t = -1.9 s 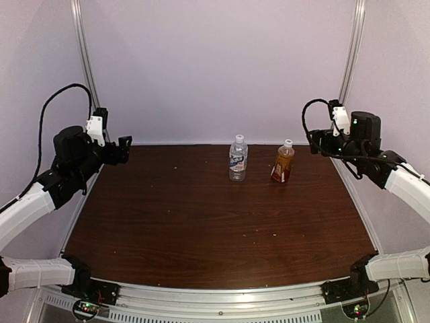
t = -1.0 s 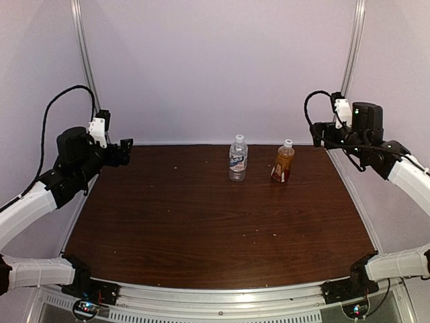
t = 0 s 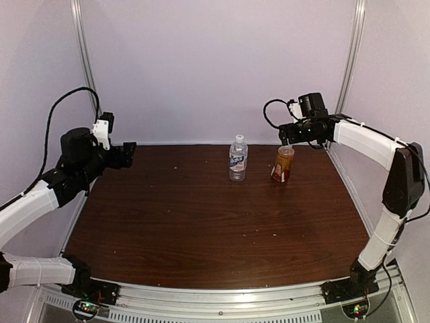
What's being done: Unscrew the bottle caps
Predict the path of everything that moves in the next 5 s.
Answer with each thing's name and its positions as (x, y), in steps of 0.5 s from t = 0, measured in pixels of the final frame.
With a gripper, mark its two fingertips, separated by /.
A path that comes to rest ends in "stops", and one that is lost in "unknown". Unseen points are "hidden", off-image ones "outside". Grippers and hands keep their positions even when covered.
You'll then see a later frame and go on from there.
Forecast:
amber tea bottle: (283, 163) (283, 163) (283, 163) (271, 162) (249, 171) (226, 183) (214, 197) (213, 193) (213, 189) (213, 185) (214, 184)
white tea bottle cap: (288, 143) (288, 143) (289, 143) (280, 141) (262, 146) (239, 154) (225, 164) (221, 160) (218, 155) (216, 151) (216, 149)
robot's left gripper: (110, 141)/(135, 144) (111, 141)/(136, 144) (112, 140)/(137, 144) (119, 140)/(143, 145) (152, 145)/(172, 158) (188, 167)/(201, 189) (210, 188)/(216, 213) (216, 189)/(221, 207) (216, 188)/(220, 200) (218, 180)/(222, 190) (217, 180)/(222, 189)
robot's right gripper: (280, 136)/(301, 133) (281, 145)/(295, 144) (284, 145)/(291, 145) (288, 142)/(294, 141) (256, 147)/(262, 144) (229, 156)/(234, 154) (218, 170)/(220, 167) (217, 170)/(219, 166) (216, 169)/(223, 159) (214, 143)/(228, 138) (203, 145)/(214, 142)

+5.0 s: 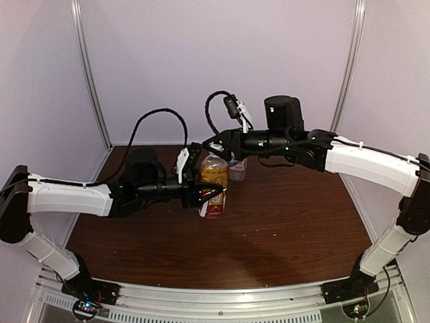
amber tea bottle: (214, 184) (210, 194) (207, 203) (203, 203) (201, 192) (201, 188) (200, 192) (200, 206) (201, 198) (201, 191) (201, 189)
white tea bottle cap: (216, 149) (216, 158) (216, 167) (213, 168) (212, 159) (211, 154) (210, 158) (210, 171) (211, 164) (211, 157) (211, 157)
robot's left gripper: (217, 180)/(222, 189) (215, 181)/(220, 191) (217, 198)/(214, 212) (211, 196)/(208, 209) (206, 185)/(209, 196) (204, 181)/(208, 192) (205, 185)/(207, 197) (208, 202)/(204, 214) (208, 191)/(208, 202) (205, 184)/(209, 194) (204, 182)/(208, 191)
robot's right gripper: (203, 145)/(213, 143) (205, 149)/(209, 148) (206, 170)/(206, 164) (212, 168)/(214, 155) (203, 147)/(218, 140) (204, 149)/(210, 146) (203, 156)/(206, 151) (209, 174)/(206, 165) (208, 152)/(216, 140) (202, 145)/(218, 141) (203, 153)/(211, 151)

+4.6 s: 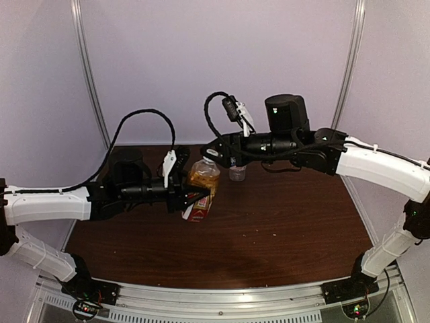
amber tea bottle: (201, 188) (201, 190) (200, 191) (201, 196) (202, 199) (201, 195) (200, 191) (200, 198) (199, 207) (200, 202) (200, 193)
white tea bottle cap: (211, 155) (211, 157) (211, 159) (211, 162) (211, 164) (210, 162) (210, 159) (209, 164) (207, 172) (208, 167) (209, 161)
robot's left gripper: (205, 182)/(209, 192) (204, 182)/(208, 191) (206, 188)/(209, 198) (209, 203)/(206, 214) (209, 193)/(209, 203) (206, 186)/(209, 195) (204, 185)/(208, 193) (205, 187)/(208, 196) (207, 203)/(205, 214) (207, 196)/(207, 206) (204, 188)/(207, 196)
robot's right gripper: (201, 152)/(215, 148) (204, 154)/(209, 152) (203, 163)/(206, 158) (205, 177)/(203, 169) (205, 164)/(213, 147) (201, 150)/(216, 146) (201, 155)/(207, 153) (200, 161)/(204, 157) (202, 178)/(200, 170) (206, 164)/(212, 148) (198, 149)/(214, 144)

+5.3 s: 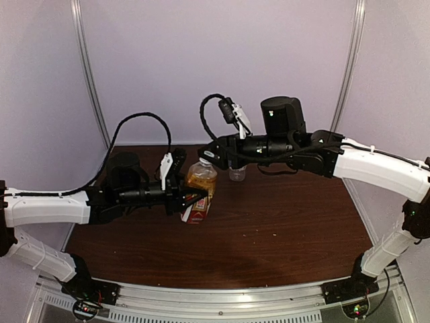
amber tea bottle: (200, 190) (199, 190) (197, 202) (196, 210) (196, 198) (195, 189) (195, 188) (195, 188) (195, 203) (196, 205) (197, 196)
white tea bottle cap: (208, 157) (207, 158) (205, 168) (204, 175) (203, 165) (201, 157) (201, 157) (201, 157) (200, 168) (202, 170) (203, 162)
robot's left gripper: (203, 185)/(206, 194) (202, 186)/(206, 194) (205, 201)/(204, 211) (205, 207)/(202, 217) (202, 194)/(204, 203) (198, 184)/(202, 192) (197, 184)/(202, 192) (198, 183)/(202, 192) (203, 198)/(201, 209) (203, 200)/(202, 210) (201, 191)/(204, 199)
robot's right gripper: (198, 153)/(211, 150) (199, 155)/(205, 153) (200, 174)/(201, 167) (200, 187)/(198, 169) (204, 156)/(214, 142) (196, 149)/(213, 145) (194, 154)/(201, 152) (193, 155)/(199, 152) (195, 172)/(194, 163) (195, 178)/(196, 159) (200, 144)/(213, 134)

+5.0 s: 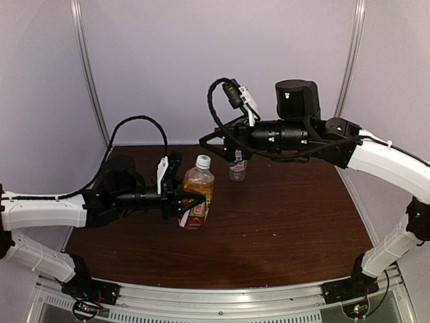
amber tea bottle: (198, 195) (197, 190) (197, 189) (194, 195) (192, 200) (192, 208) (194, 198) (195, 191) (193, 189) (191, 187) (189, 202)
white tea bottle cap: (204, 161) (202, 158) (202, 156) (200, 160) (199, 165) (198, 171) (200, 163) (202, 158) (199, 155) (196, 154) (194, 166)
robot's left gripper: (201, 190)/(204, 199) (200, 186)/(204, 194) (199, 185)/(204, 192) (198, 183)/(203, 190) (200, 196)/(200, 207) (201, 203)/(198, 214) (201, 194)/(202, 205) (200, 186)/(203, 195) (196, 184)/(201, 192) (194, 181)/(199, 189) (197, 197)/(196, 209)
robot's right gripper: (200, 143)/(214, 133) (193, 150)/(210, 145) (192, 153)/(203, 150) (193, 153)/(199, 151) (193, 170)/(193, 162) (195, 176)/(193, 164) (201, 167)/(204, 150) (192, 139)/(207, 136) (187, 151)/(197, 149) (188, 152)/(194, 150) (190, 172)/(189, 163)

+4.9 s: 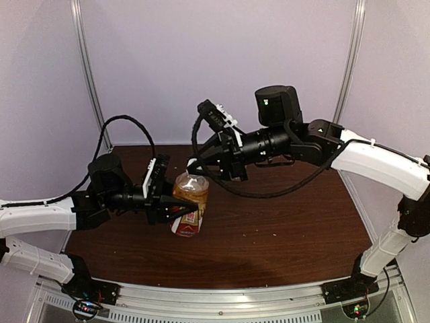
amber tea bottle: (189, 202) (189, 205) (189, 197) (189, 191) (188, 188) (188, 190) (188, 202) (189, 209) (191, 214) (192, 217) (186, 204)
white tea bottle cap: (194, 166) (194, 167) (195, 162) (194, 156) (193, 155) (193, 156) (193, 166) (194, 172) (198, 177) (202, 176) (220, 161)
robot's left gripper: (197, 196)/(196, 207) (197, 202)/(195, 214) (196, 190)/(197, 202) (194, 184)/(197, 194) (191, 182)/(196, 192) (190, 181)/(195, 191) (195, 196)/(195, 207) (197, 202)/(195, 214) (201, 210)/(196, 222) (202, 213)/(197, 225) (201, 208)/(198, 220)
robot's right gripper: (189, 170)/(190, 162) (192, 176)/(190, 165) (199, 159)/(204, 143) (189, 135)/(204, 130) (182, 152)/(195, 147) (185, 151)/(191, 149) (186, 168)/(187, 159) (190, 174)/(189, 165) (197, 182)/(193, 172) (201, 182)/(196, 173) (210, 164)/(209, 157)

